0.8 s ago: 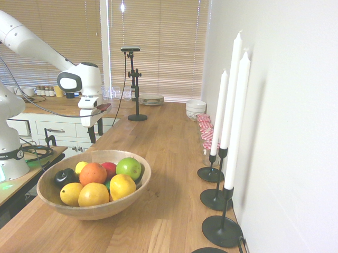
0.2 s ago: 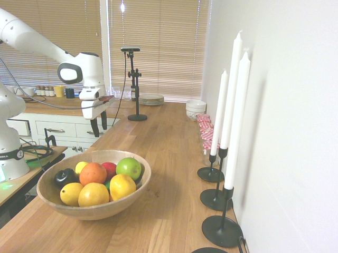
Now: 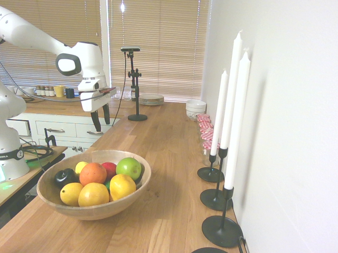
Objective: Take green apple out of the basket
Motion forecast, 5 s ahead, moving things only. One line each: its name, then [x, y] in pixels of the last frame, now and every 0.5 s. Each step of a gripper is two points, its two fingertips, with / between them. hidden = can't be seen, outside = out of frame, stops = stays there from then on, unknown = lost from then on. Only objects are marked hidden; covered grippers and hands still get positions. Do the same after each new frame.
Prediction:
green apple: [129, 169] [129, 169] [129, 169] [129, 169] [128, 170] [128, 171] [131, 167] [139, 147] [148, 117] [145, 129] [140, 147]
robot gripper: [99, 132]/[108, 124] [107, 133]/[119, 125] [113, 143]/[129, 133] [114, 160]/[134, 147] [114, 176]/[134, 161] [117, 180]/[135, 166] [121, 176]/[137, 163] [130, 154]/[142, 143] [144, 123]/[148, 113] [142, 134]/[146, 125] [137, 153]/[141, 143]

